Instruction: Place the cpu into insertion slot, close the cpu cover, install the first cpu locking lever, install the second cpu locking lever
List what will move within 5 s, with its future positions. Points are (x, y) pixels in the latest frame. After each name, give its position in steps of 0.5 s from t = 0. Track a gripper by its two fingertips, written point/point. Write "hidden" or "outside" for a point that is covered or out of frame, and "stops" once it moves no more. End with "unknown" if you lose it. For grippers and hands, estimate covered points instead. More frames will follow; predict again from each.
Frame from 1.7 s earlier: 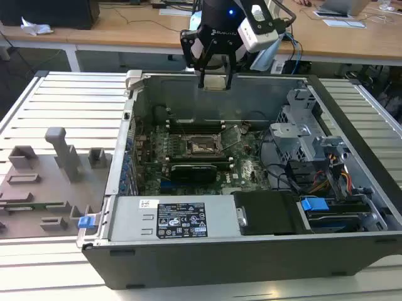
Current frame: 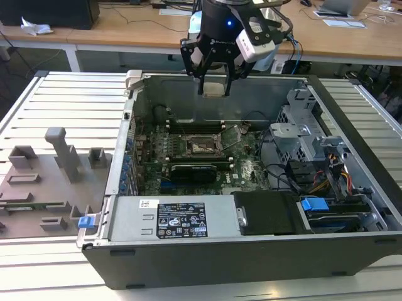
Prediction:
square silver CPU chip: (214, 90) (214, 91) (214, 92) (214, 94) (213, 95) (213, 96) (213, 97) (213, 98) stops
gripper: (224, 94)/(202, 93) (224, 95)/(202, 94) (224, 97)/(202, 96) (223, 98)/(202, 97) (223, 99)/(202, 98) (223, 101)/(202, 100) (223, 102)/(202, 101) (223, 103)/(201, 102) stops

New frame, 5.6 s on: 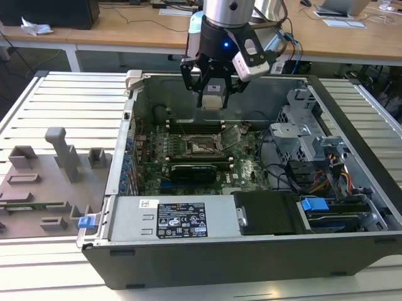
square silver CPU chip: (212, 103) (212, 104) (212, 105) (212, 106) (212, 107) (211, 108) (211, 109) (211, 110) (211, 112) stops
gripper: (222, 107)/(201, 106) (222, 108)/(201, 107) (222, 109)/(201, 108) (222, 110)/(201, 109) (221, 111)/(201, 110) (221, 111)/(201, 110) (221, 113)/(201, 112) (221, 114)/(200, 113) (221, 116)/(200, 115) stops

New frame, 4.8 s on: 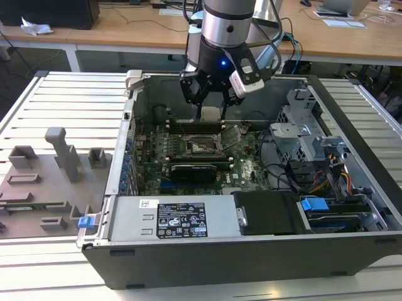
square silver CPU chip: (210, 114) (210, 115) (210, 116) (210, 118) (210, 120) (210, 121) (210, 123) (209, 125) (209, 126) (209, 127) (209, 129)
gripper: (220, 118)/(200, 117) (220, 119)/(200, 118) (220, 120)/(200, 119) (220, 121)/(200, 120) (219, 123)/(200, 122) (219, 125)/(199, 124) (219, 127)/(199, 127) (219, 128)/(199, 128) (218, 130)/(199, 129) (218, 132)/(199, 131) (218, 133)/(199, 133)

